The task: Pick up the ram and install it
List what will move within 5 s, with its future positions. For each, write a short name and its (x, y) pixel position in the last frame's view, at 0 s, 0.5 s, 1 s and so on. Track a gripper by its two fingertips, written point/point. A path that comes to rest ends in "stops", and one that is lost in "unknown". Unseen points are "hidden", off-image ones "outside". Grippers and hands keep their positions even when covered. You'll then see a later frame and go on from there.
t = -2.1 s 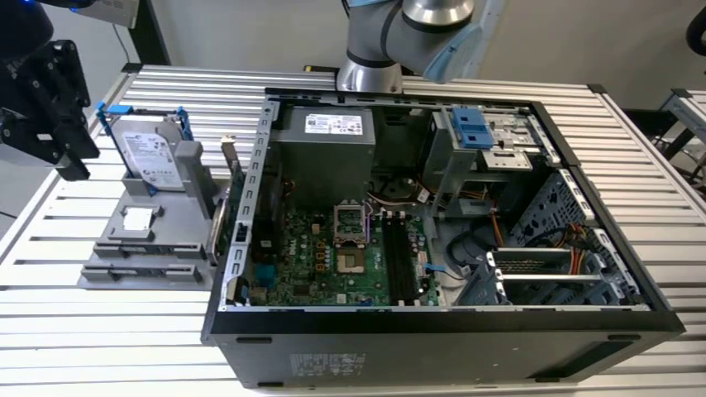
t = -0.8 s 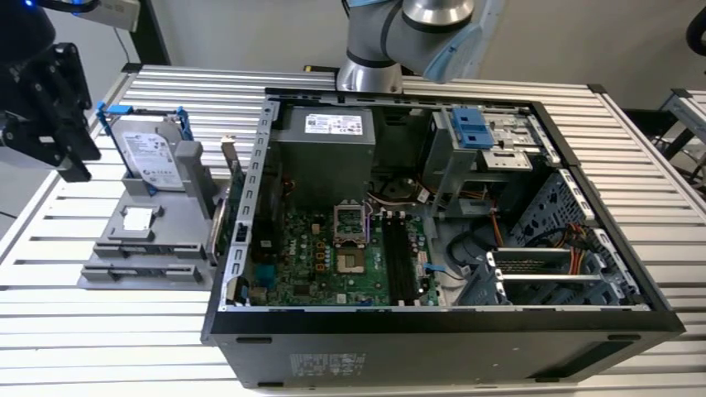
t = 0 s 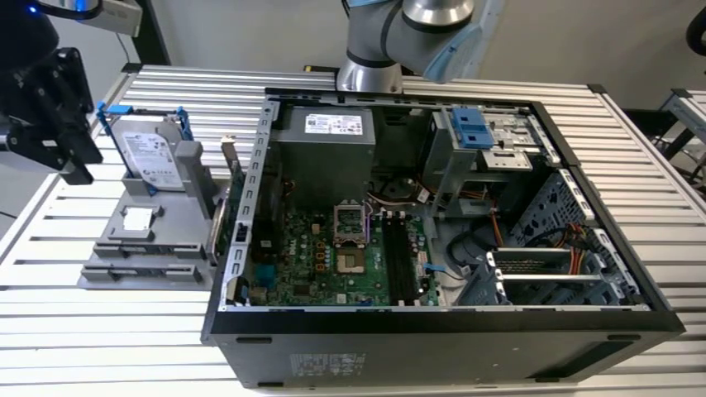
gripper: (94, 132)/(64, 195) (95, 134)/(66, 197) (96, 136)/(67, 199) (98, 138)/(69, 201) (99, 140)/(70, 203) (100, 142)/(72, 205) (101, 144)/(73, 207) (103, 147)/(75, 210) (104, 149)/(77, 212) (105, 152)/(79, 214) (107, 154)/(81, 216)

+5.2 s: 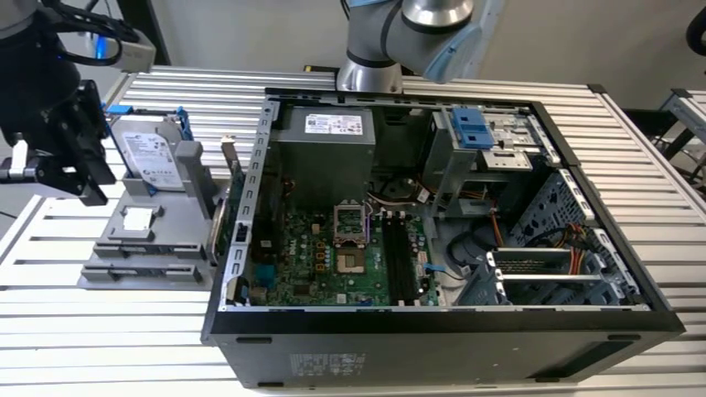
gripper: (107, 155)/(81, 217) (108, 157)/(83, 219) (110, 160)/(85, 222) (111, 162)/(86, 224) (112, 164)/(88, 226) (113, 166)/(89, 228) (115, 169)/(92, 230) (119, 173)/(94, 234) (123, 178)/(97, 239) (126, 182)/(99, 243) (128, 186)/(102, 247)

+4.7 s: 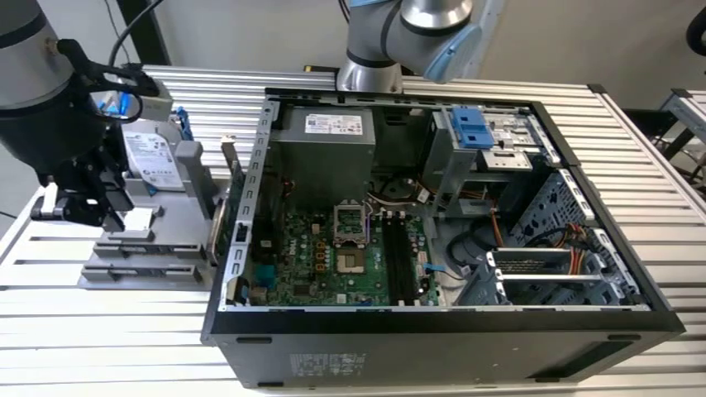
gripper: (127, 184)/(100, 244) (129, 188)/(103, 248) (131, 191)/(105, 252) (132, 195)/(107, 255) (134, 198)/(109, 257) (136, 200)/(111, 260) (137, 204)/(113, 263) (139, 207)/(115, 266) (141, 211)/(117, 269) (143, 214)/(119, 273) (144, 219)/(121, 277)

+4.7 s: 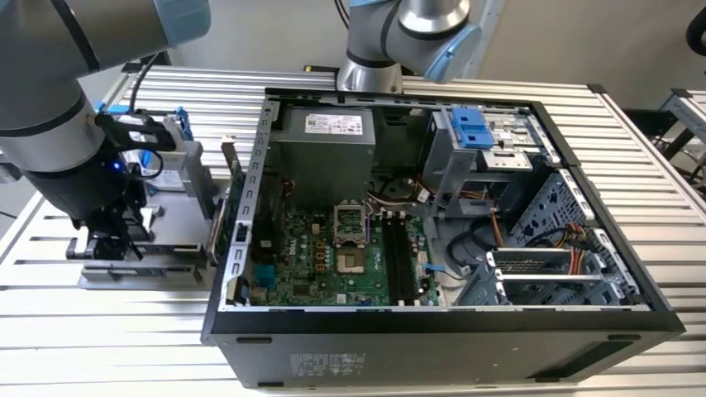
gripper: (143, 216)/(120, 274) (144, 221)/(122, 279) (145, 225)/(123, 284) (146, 230)/(123, 289) (144, 234)/(122, 294) (145, 238)/(123, 297) (146, 240)/(124, 299) (146, 241)/(124, 300) (140, 270)/(138, 276) stops

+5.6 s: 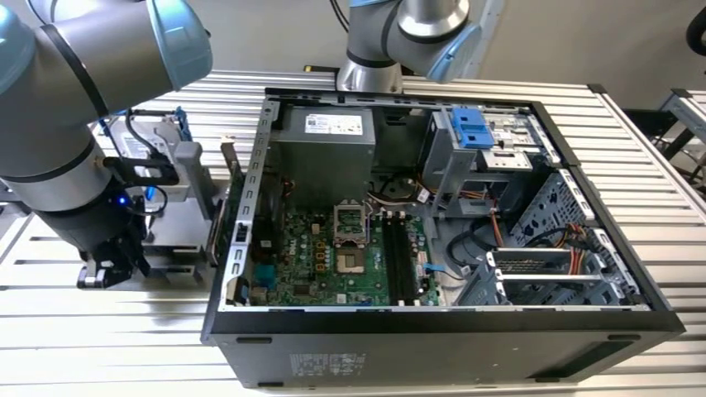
RAM stick: (140, 271) (139, 271) (138, 269) (136, 267) (133, 264) (131, 261) (129, 260) (128, 258) (126, 256) stops
gripper: (139, 273)/(139, 273) (139, 273)/(139, 273) (137, 271)/(137, 271) (135, 268)/(135, 268) (134, 266)/(134, 266) (131, 262)/(131, 262) (129, 260)/(129, 260) (128, 258)/(128, 258) (126, 256)/(126, 256) stops

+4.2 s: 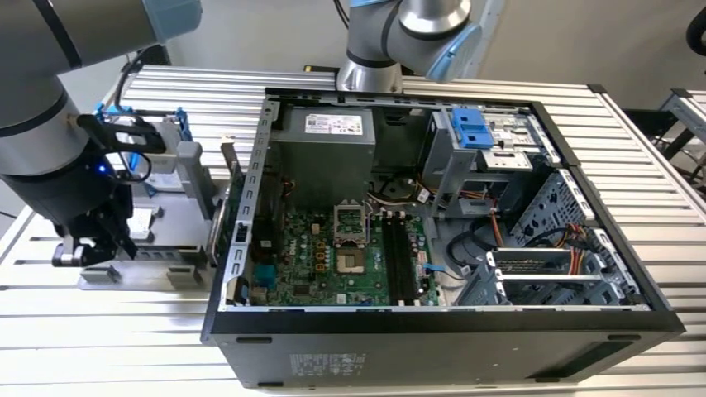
RAM stick: (126, 255) (125, 253) (124, 251) (122, 248) (121, 247) (119, 244) (117, 241) (116, 239) (114, 237) (112, 234) (110, 232)
gripper: (126, 255)/(126, 255) (124, 253)/(124, 253) (123, 251)/(123, 251) (121, 249)/(121, 249) (120, 247)/(120, 247) (118, 245)/(118, 245) (116, 242)/(116, 242) (114, 240)/(114, 240) (112, 237)/(112, 237) (111, 234)/(111, 234) (109, 232)/(109, 232)

